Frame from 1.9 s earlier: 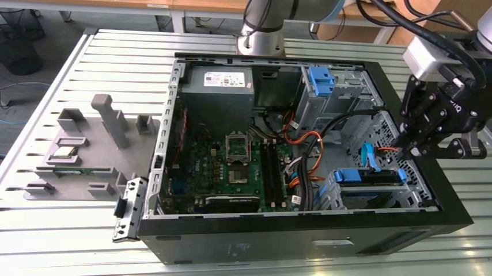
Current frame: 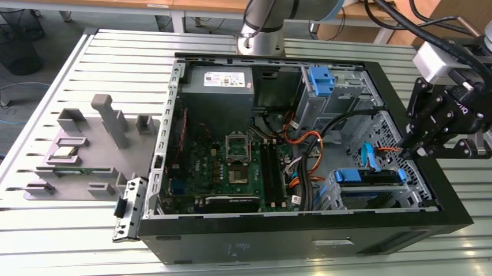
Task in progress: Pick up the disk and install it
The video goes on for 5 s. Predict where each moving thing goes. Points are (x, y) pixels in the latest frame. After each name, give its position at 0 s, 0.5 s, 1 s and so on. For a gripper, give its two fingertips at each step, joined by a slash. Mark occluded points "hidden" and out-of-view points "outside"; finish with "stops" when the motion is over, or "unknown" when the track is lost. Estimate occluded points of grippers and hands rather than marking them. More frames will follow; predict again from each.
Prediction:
gripper: (410, 144)/(416, 155) (409, 144)/(414, 155) (407, 144)/(413, 155) (407, 144)/(413, 155) (407, 144)/(413, 155) (409, 147)/(411, 151) (409, 147)/(411, 151) (408, 147)/(410, 151) (404, 148)/(406, 152) stops

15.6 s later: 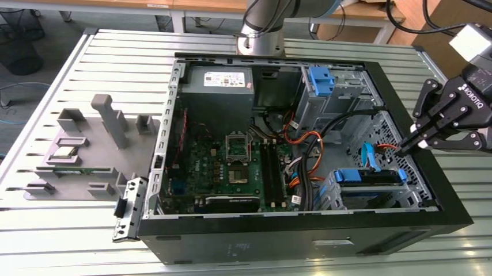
gripper: (411, 145)/(413, 148) (412, 145)/(413, 148) (409, 145)/(411, 149) (406, 146)/(407, 149) (404, 147)/(406, 150) (405, 148)/(407, 151) (404, 149)/(405, 152) (400, 150)/(402, 153) stops

